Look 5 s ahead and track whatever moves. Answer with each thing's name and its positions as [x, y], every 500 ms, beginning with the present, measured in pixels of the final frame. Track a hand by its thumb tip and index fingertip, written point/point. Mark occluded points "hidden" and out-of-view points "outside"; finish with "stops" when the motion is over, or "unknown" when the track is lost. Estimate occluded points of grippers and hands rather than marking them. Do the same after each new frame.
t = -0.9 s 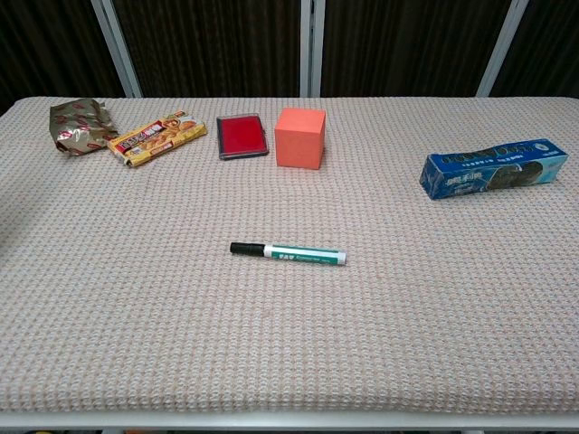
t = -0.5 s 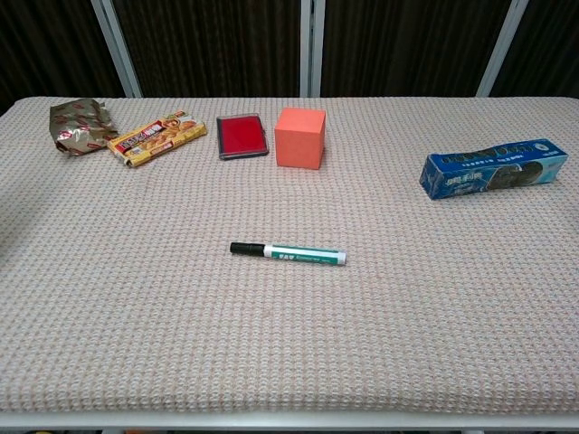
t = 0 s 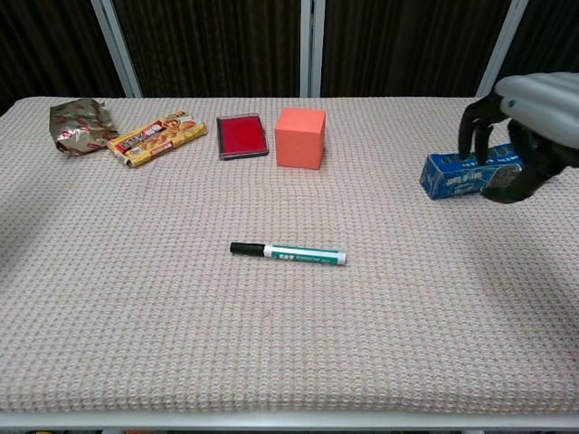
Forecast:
green and white marker: [301, 254] [301, 254] [301, 254] [301, 254] [302, 254] [302, 248] [328, 177] [322, 143] [290, 130] [269, 128] [256, 126]
black marker cap: [247, 249] [247, 249] [247, 249] [247, 249] [248, 247] [247, 243] [272, 177] [267, 145] [235, 128] [214, 125] [202, 124]
left robot hand: outside outside outside outside outside outside outside [111, 133]/[124, 82] [154, 142]/[164, 98] [172, 138]/[177, 104] [188, 136]/[191, 107]
right robot hand: [485, 193]/[463, 156] [380, 234]/[355, 196] [330, 264]/[307, 229] [331, 274]/[314, 244] [331, 271]/[318, 248] [332, 264]/[319, 243] [360, 193]/[345, 173] [352, 158]/[337, 140] [322, 147]/[312, 128] [300, 144]/[289, 125] [284, 141]/[274, 123]

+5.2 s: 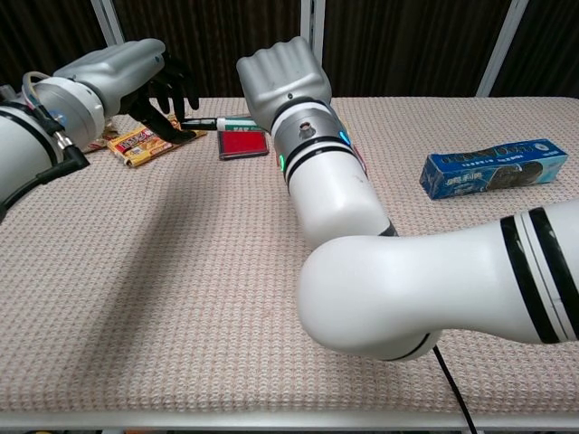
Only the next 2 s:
green and white marker: [253, 125] [255, 126] [254, 129] [275, 132] [321, 166]
black marker cap: [199, 124] [201, 123] [196, 125] [187, 130] [153, 175]
left robot hand: [193, 135]/[195, 108] [191, 137]/[193, 114] [191, 133]/[190, 119] [180, 138]/[179, 124] [147, 183]/[147, 169]
right robot hand: [280, 140]/[270, 122] [281, 141]/[272, 123] [280, 144]/[271, 126] [302, 147]/[292, 129] [350, 183]/[336, 163]

